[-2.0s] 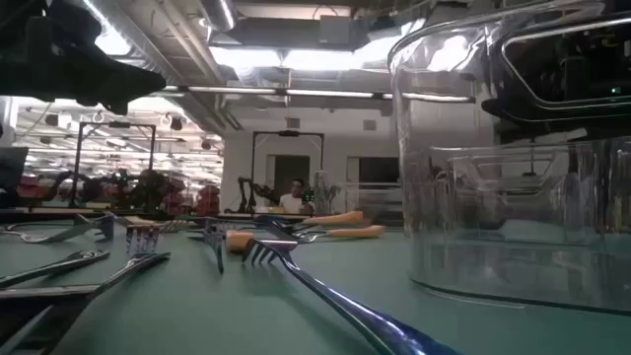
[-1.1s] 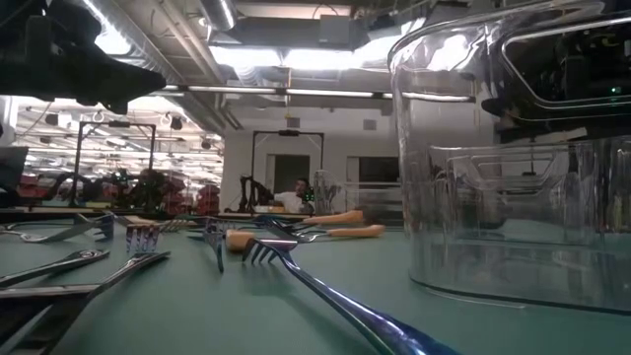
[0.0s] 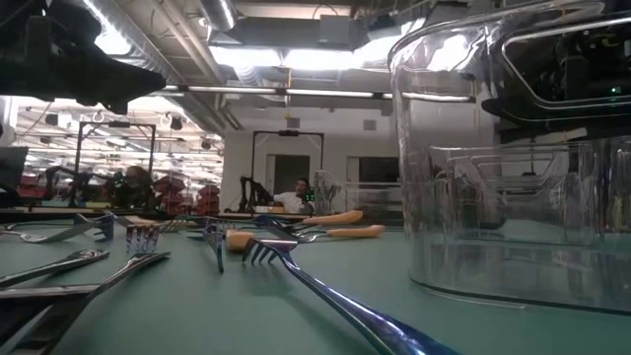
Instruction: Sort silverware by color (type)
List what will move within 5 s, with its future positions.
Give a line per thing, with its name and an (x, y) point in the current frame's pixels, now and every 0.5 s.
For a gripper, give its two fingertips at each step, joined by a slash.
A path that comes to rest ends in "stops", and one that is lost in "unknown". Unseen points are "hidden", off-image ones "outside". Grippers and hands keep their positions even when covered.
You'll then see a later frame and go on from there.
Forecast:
robot's right gripper: (483, 109)/(483, 109) (483, 100)/(484, 103) (488, 66)/(485, 86) (474, 14)/(473, 39) (376, 51)/(387, 64) (314, 120)/(326, 125) (310, 170)/(324, 173) (314, 206)/(328, 205) (319, 222)/(332, 218) (318, 228)/(332, 223) (320, 227)/(330, 224)

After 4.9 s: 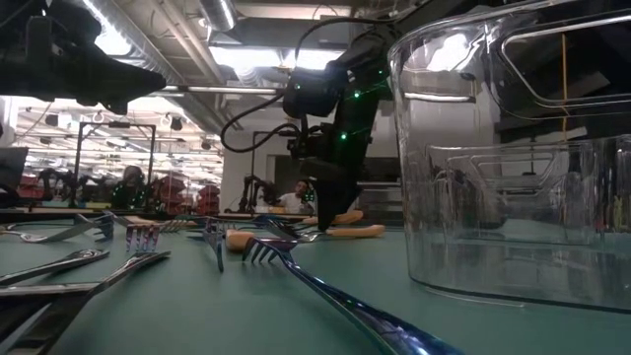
wooden-handled knife: (323, 219) (325, 219) (326, 220) (327, 216) (329, 179) (340, 145) (360, 160) (380, 175) (382, 204) (382, 210) (382, 210)
robot's right gripper: (321, 227)/(330, 224) (320, 227)/(328, 224) (321, 226)/(327, 224) (324, 220)/(327, 219) (326, 180)/(328, 179) (352, 142)/(353, 142) (388, 146)/(388, 146) (395, 172)/(396, 172) (393, 207)/(393, 206) stops

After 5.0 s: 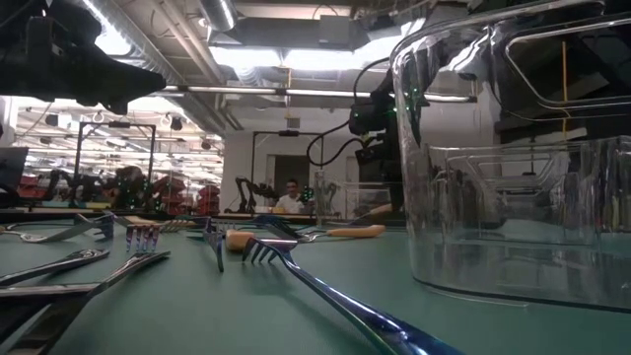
wooden-handled knife: (382, 210) (386, 223) stops
robot's left gripper: (166, 84)/(163, 81) (166, 83)/(163, 80) (166, 54)/(163, 50) (157, 6)/(154, 0) outside (247, 45)/(253, 34) (284, 125)/(288, 117) (261, 193)/(261, 190) (247, 222)/(247, 222) (244, 232)/(243, 232) (244, 229)/(243, 229)
robot's right gripper: (394, 211)/(394, 210) (393, 211)/(394, 209) (395, 209)/(395, 207) (393, 140)/(393, 139) (419, 70)/(416, 73) (450, 52)/(445, 58) (482, 98)/(476, 103) (474, 105)/(469, 109) (472, 104)/(468, 109) (466, 101)/(462, 106) (457, 97)/(455, 102)

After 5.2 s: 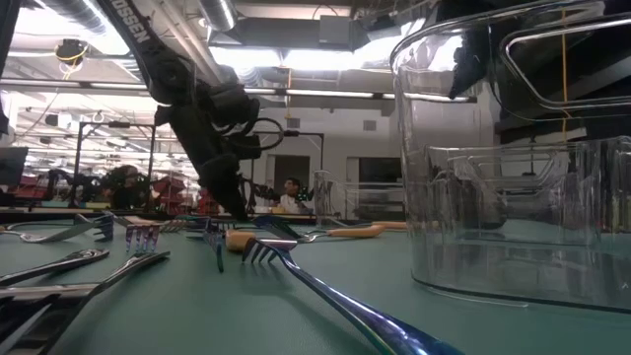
dark metal utensil: (243, 218) (265, 179) (292, 116) (309, 68) (312, 57) (314, 58) (315, 61) (315, 65) (369, 56) (462, 79) (494, 111)
robot's left gripper: (246, 220)/(246, 220) (266, 184)/(266, 183) (310, 108)/(310, 108) (322, 54)/(323, 53) (326, 45)/(327, 44) (327, 43)/(327, 42) (327, 45)/(328, 43) (326, 47)/(329, 40) stops
robot's right gripper: (448, 92)/(446, 97) (422, 73)/(422, 80) (392, 49)/(396, 57) (335, 27)/(341, 38) (319, 28)/(326, 38) (319, 29)/(325, 36) (318, 28)/(319, 29) (320, 29)/(320, 29) (373, 21)/(373, 21) (456, 65)/(456, 65) (485, 105)/(485, 105)

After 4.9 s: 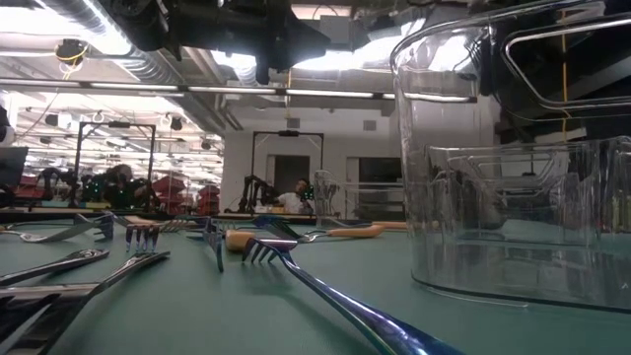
dark metal utensil: (489, 97) (513, 170) (532, 202) (540, 219) (540, 222) (540, 225) (539, 227) stops
robot's left gripper: (326, 51)/(330, 43) (326, 51)/(330, 43) (326, 51)/(330, 43) (326, 53)/(330, 45) (325, 58)/(330, 50) (325, 58)/(330, 50) (325, 58)/(330, 50) (325, 58)/(330, 50) (325, 58)/(330, 50) (326, 64)/(330, 56) (329, 58)/(331, 50)
robot's right gripper: (484, 96)/(484, 96) (497, 155)/(497, 155) (501, 201)/(501, 201) (512, 217)/(512, 217) (510, 216)/(510, 216) (510, 216)/(510, 216) (507, 215)/(513, 217) (503, 214)/(518, 217) (494, 190)/(508, 196) (444, 106)/(450, 118) (419, 70)/(421, 84)

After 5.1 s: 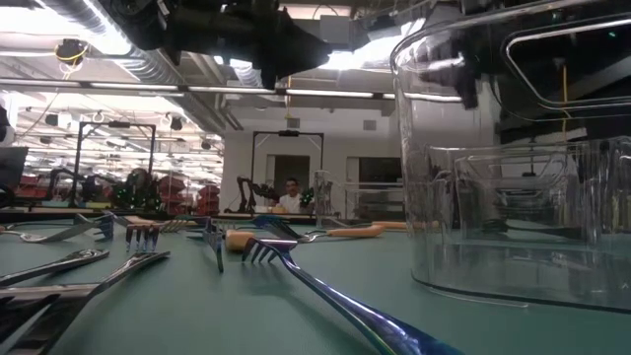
wooden-handled fork: (338, 234) (338, 234) (338, 234) (338, 234) (338, 234) (338, 234) (339, 234) (340, 234) (346, 218) (345, 171) (340, 137)
robot's left gripper: (329, 59)/(331, 50) (293, 53)/(293, 45) (241, 47)/(238, 39) (239, 45)/(237, 38) (239, 47)/(236, 40) (237, 50)/(235, 43) stops
robot's right gripper: (409, 59)/(411, 74) (357, 62)/(358, 73) (326, 104)/(324, 112) (325, 164)/(320, 167) (336, 209)/(329, 208) (344, 237)/(335, 234) (343, 237)/(336, 234) (339, 235)/(338, 235) (352, 224)/(351, 224) (348, 165)/(347, 166) (348, 124)/(348, 124)

